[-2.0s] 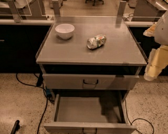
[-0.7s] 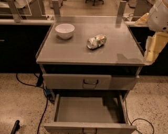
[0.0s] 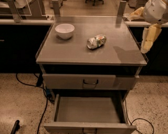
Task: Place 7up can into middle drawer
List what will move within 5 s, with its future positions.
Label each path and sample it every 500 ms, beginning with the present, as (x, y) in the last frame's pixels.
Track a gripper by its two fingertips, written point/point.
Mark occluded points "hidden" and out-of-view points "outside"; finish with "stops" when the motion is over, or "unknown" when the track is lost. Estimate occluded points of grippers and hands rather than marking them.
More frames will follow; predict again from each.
robot gripper with yellow fingers: (143, 52)/(126, 18) (137, 50)/(123, 18) (136, 51)/(124, 17) (131, 49)/(119, 17) (125, 46)/(112, 16) (117, 45)/(104, 16) (108, 45)/(95, 17) (104, 47)/(91, 20) (103, 49)/(91, 24) (102, 50)/(90, 27) (101, 52)/(89, 29)

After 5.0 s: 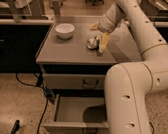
crumpled silver 7up can: (96, 42) (96, 42) (97, 42) (97, 43) (97, 43) (97, 43) (97, 43) (97, 41) (100, 40) (108, 34) (110, 33)
robot gripper with yellow fingers: (101, 52)/(89, 29) (99, 53)/(88, 31) (98, 53)/(88, 33) (97, 54)/(89, 35) (94, 52)/(89, 39) (94, 51)/(89, 39) (93, 50)/(89, 40) (92, 48)/(89, 37) (94, 47)/(92, 35) (98, 41)/(99, 29) (99, 41)/(101, 27)

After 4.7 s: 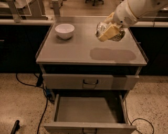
crumpled silver 7up can: (110, 32) (109, 33) (109, 35) (111, 49) (112, 68) (112, 84) (111, 91) (110, 100) (108, 106) (105, 109) (103, 112)
robot gripper with yellow fingers: (100, 40)/(101, 27) (99, 41)/(101, 28) (97, 43)/(100, 29) (98, 55)/(101, 39) (100, 72)/(104, 59) (101, 86)/(104, 76) (100, 92)/(104, 83) (100, 100)/(104, 92) (99, 106)/(103, 99) (97, 108)/(100, 102) (94, 111)/(98, 105)

